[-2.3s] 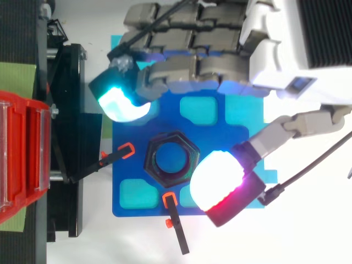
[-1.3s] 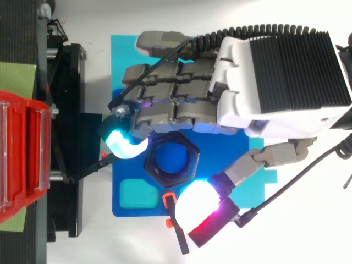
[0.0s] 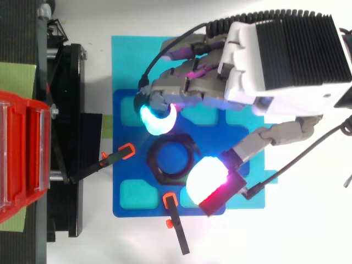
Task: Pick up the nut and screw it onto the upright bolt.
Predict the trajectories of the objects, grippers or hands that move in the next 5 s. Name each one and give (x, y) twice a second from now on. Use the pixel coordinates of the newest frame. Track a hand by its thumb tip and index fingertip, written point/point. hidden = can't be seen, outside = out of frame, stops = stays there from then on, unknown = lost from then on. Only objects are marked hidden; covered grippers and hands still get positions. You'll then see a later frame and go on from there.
five-fingered robot hand: (200, 188)/(158, 124) (220, 164)/(160, 91) (241, 140)/(161, 57) (240, 165)/(153, 82) (225, 224)/(139, 144) (211, 257)/(127, 181) (200, 250)/(117, 180) (198, 243)/(123, 178) (202, 228)/(135, 167) (203, 215)/(141, 151) (208, 194)/(161, 132)

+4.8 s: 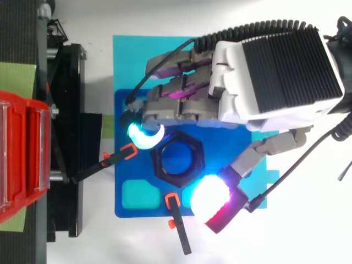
five-fingered robot hand: (205, 206)/(146, 139) (213, 177)/(183, 123) (213, 187)/(162, 132) (214, 197)/(141, 142) (213, 207)/(126, 153) (212, 208)/(125, 156) (212, 208)/(128, 157) (212, 212)/(130, 160) (212, 216)/(133, 163) (214, 199)/(143, 144) (216, 182)/(153, 127)

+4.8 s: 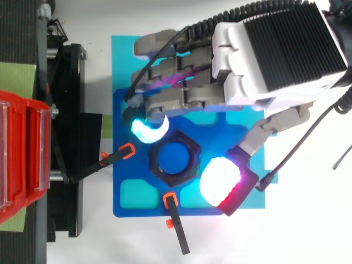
five-fingered robot hand: (215, 189)/(150, 133) (218, 172)/(159, 118) (221, 155)/(168, 103) (225, 174)/(141, 118) (228, 189)/(144, 136) (229, 181)/(164, 130) (230, 174)/(184, 125) (231, 172)/(178, 119) (231, 189)/(141, 128) (239, 245)/(136, 184) (238, 243)/(134, 196)

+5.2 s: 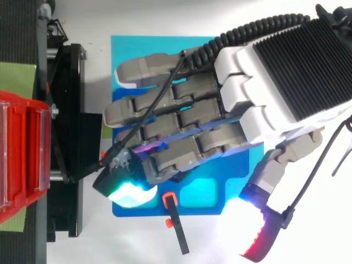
five-fingered robot hand: (235, 238)/(131, 198) (219, 219)/(127, 184) (215, 205)/(129, 167) (214, 195)/(133, 153) (216, 182)/(146, 136) (219, 158)/(161, 110) (226, 152)/(132, 92) (243, 194)/(127, 144) (238, 192)/(130, 145) (231, 179)/(135, 133) (226, 167)/(140, 122)

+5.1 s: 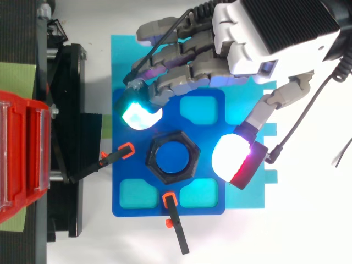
five-fingered robot hand: (225, 164)/(141, 120) (225, 175)/(141, 129) (224, 186)/(141, 138) (225, 175)/(158, 127) (229, 155)/(182, 116) (237, 148)/(158, 101) (235, 186)/(146, 137) (223, 190)/(141, 145) (222, 183)/(138, 140) (222, 181)/(141, 138) (222, 179)/(143, 136)

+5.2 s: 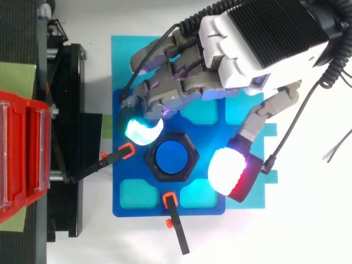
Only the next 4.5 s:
five-fingered robot hand: (222, 178)/(144, 135) (226, 167)/(161, 122) (231, 144)/(177, 102) (238, 152)/(145, 106) (241, 170)/(130, 124) (239, 174)/(135, 131) (236, 171)/(139, 131) (232, 169)/(143, 131) (232, 162)/(153, 123) (233, 152)/(166, 111)

